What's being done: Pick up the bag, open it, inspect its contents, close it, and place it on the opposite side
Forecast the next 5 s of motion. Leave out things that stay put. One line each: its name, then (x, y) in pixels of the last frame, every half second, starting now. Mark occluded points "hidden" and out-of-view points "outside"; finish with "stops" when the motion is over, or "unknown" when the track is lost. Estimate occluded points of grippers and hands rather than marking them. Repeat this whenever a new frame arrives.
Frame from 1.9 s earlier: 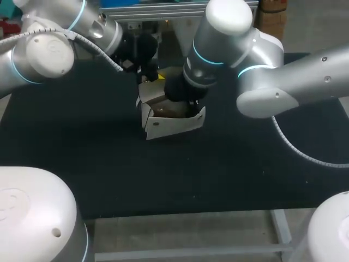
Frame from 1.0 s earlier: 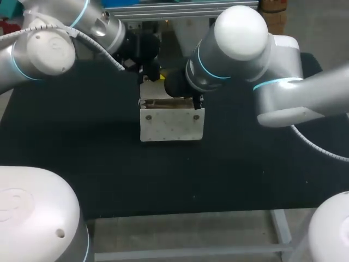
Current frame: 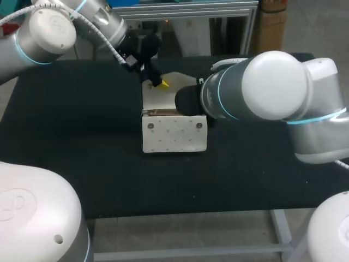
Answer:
white handbag: (174, 115) (175, 117) (176, 119) (176, 120) (175, 122) (174, 123) (174, 124) (174, 126) (174, 129) (174, 131) (174, 132)
robot's left gripper: (164, 83) (168, 84) (166, 86) (165, 90) (165, 95) (164, 97) (164, 97) (164, 100) (166, 104) (166, 106) (166, 107)
robot's right gripper: (196, 98) (199, 103) (199, 104) (198, 112) (198, 127) (199, 134) (198, 140) (200, 153) (200, 153) (196, 151) (195, 149)

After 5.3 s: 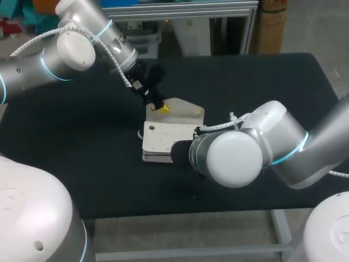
white handbag: (174, 133) (175, 138) (175, 144) stops
robot's left gripper: (166, 107) (167, 116) (165, 130) (167, 136) (166, 129) (164, 121) (165, 131) (165, 136) (162, 137) (157, 134) (161, 123)

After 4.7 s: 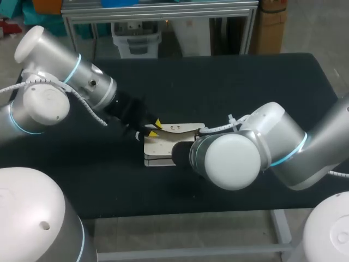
robot's left gripper: (157, 129) (163, 125) (163, 139) (166, 139) (161, 131) (159, 121) (158, 117) (152, 112) (144, 118) (142, 117) (141, 113)
robot's right gripper: (197, 150) (197, 150) (196, 151) (196, 151) (197, 151) (196, 150) (194, 147) (195, 143) (207, 132) (217, 119) (215, 107)

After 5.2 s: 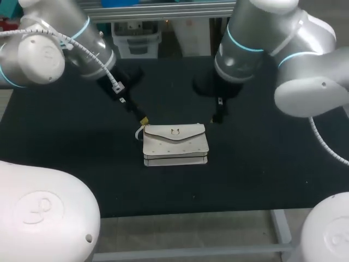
robot's left gripper: (138, 112) (135, 110) (139, 113) (137, 114) (142, 115) (140, 123) (143, 127) (146, 130) (146, 133) (149, 134) (149, 133)
robot's right gripper: (214, 105) (220, 104) (223, 98) (232, 91) (222, 97) (222, 112) (223, 117) (213, 121) (213, 132) (208, 133) (204, 132)

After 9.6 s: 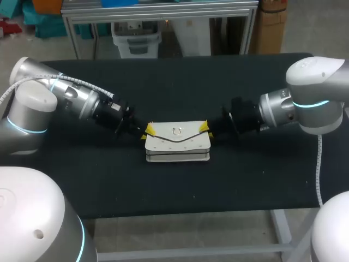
white handbag: (178, 141) (178, 142) (178, 142) (177, 142) (177, 140) (179, 142) (179, 144) (179, 144) (180, 144) (194, 136) (203, 133)
robot's left gripper: (151, 134) (151, 133) (147, 132) (150, 130) (150, 130) (147, 132) (140, 129) (131, 126) (130, 125) (127, 121) (119, 115)
robot's right gripper: (204, 132) (205, 132) (207, 128) (207, 130) (206, 128) (207, 129) (210, 127) (210, 135) (208, 138) (219, 130) (238, 125)

